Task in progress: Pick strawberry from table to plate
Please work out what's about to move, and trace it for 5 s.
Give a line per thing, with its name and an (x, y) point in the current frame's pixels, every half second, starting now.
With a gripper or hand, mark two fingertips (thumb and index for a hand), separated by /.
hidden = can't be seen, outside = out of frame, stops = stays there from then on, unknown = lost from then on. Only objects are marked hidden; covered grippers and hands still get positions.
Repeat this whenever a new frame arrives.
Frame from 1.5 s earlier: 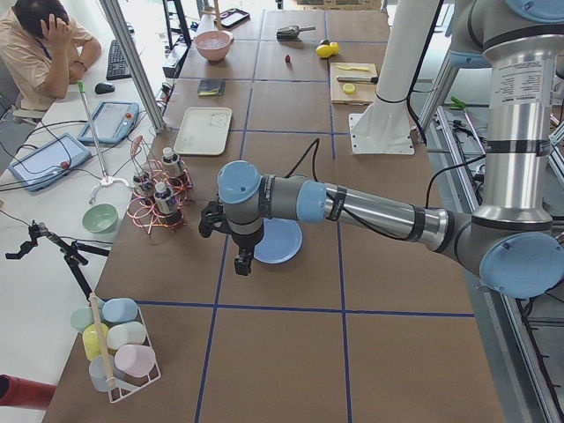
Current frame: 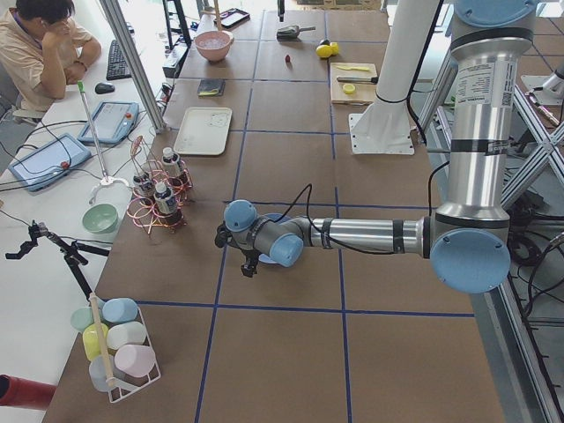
blue plate: (277, 241) (276, 237) (276, 231) (278, 218) (280, 205) (281, 187) (282, 161) (283, 135) (283, 121) (284, 123) (284, 125)
left gripper: (248, 276)/(251, 271) (251, 275)/(253, 271) (252, 272)/(255, 268) (254, 258)/(256, 254) (255, 244)/(257, 240) (258, 224)/(260, 220) (265, 191)/(266, 187) (271, 157)/(272, 154) (275, 138)/(276, 135) (277, 140)/(278, 137) (278, 142)/(279, 139)
human hand on the left: (64, 26)/(70, 22) (64, 31)/(70, 31) (62, 34)/(68, 36) (55, 30)/(60, 29) (48, 26)/(52, 22) stops

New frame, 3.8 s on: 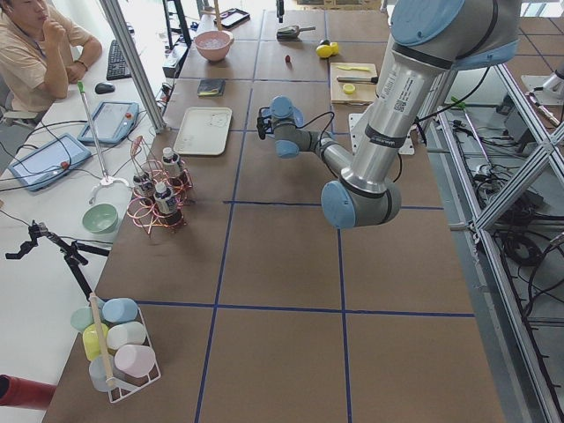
right gripper: (280, 22)/(280, 19) (280, 22)/(280, 19) (280, 21)/(280, 19) (281, 24)/(281, 21) (284, 33)/(284, 30) (286, 46)/(286, 43) (288, 61)/(288, 57) (288, 61)/(288, 58) (288, 62)/(288, 58) (286, 62)/(286, 59) (286, 77)/(286, 73)

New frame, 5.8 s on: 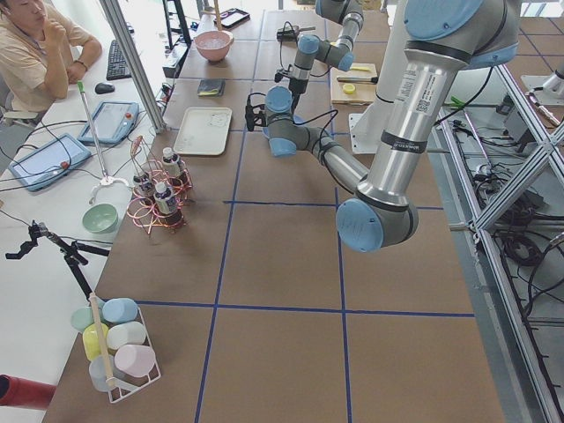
left gripper: (268, 138)/(269, 133) (267, 138)/(268, 133) (266, 138)/(267, 133) (266, 140)/(267, 134) (266, 142)/(267, 136) (266, 143)/(267, 138) (264, 161)/(266, 156) (261, 199)/(263, 193) (259, 239)/(261, 233) (257, 278)/(260, 273) (257, 289)/(259, 283)
right gripper: (290, 114)/(290, 110) (289, 118)/(289, 114) (288, 122)/(288, 119) (286, 125)/(286, 122) (285, 117)/(285, 113) (284, 106)/(285, 102) (283, 83)/(284, 79) (281, 57)/(282, 54) outside outside outside

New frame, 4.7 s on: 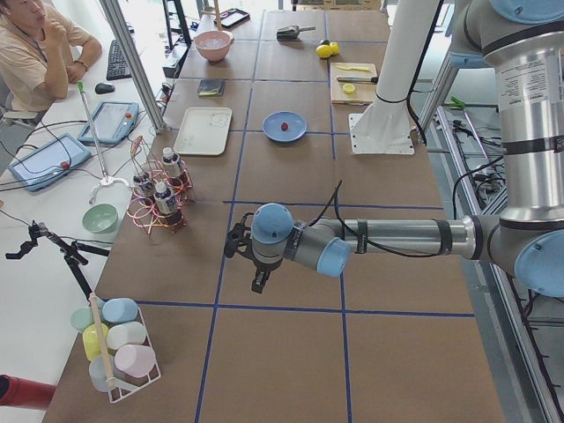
left gripper: (256, 293)/(259, 287) (257, 287)/(259, 282) (253, 289)/(256, 283) (246, 287)/(249, 282) (236, 283)/(242, 279) (230, 280)/(236, 278) stops

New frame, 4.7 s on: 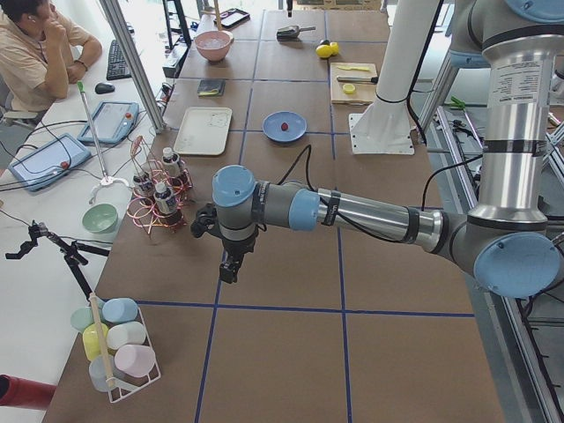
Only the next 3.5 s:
left gripper: (227, 282)/(233, 279) (226, 282)/(232, 279) (225, 281)/(231, 279) (225, 280)/(231, 278) (225, 279)/(231, 276) (222, 272)/(228, 270) (221, 269)/(227, 266) (221, 268)/(227, 265)
human hand on the left: (46, 24)/(50, 17) (46, 24)/(50, 17) (45, 24)/(50, 17) (43, 25)/(46, 19) (36, 27)/(39, 22) (34, 27)/(37, 22) stops

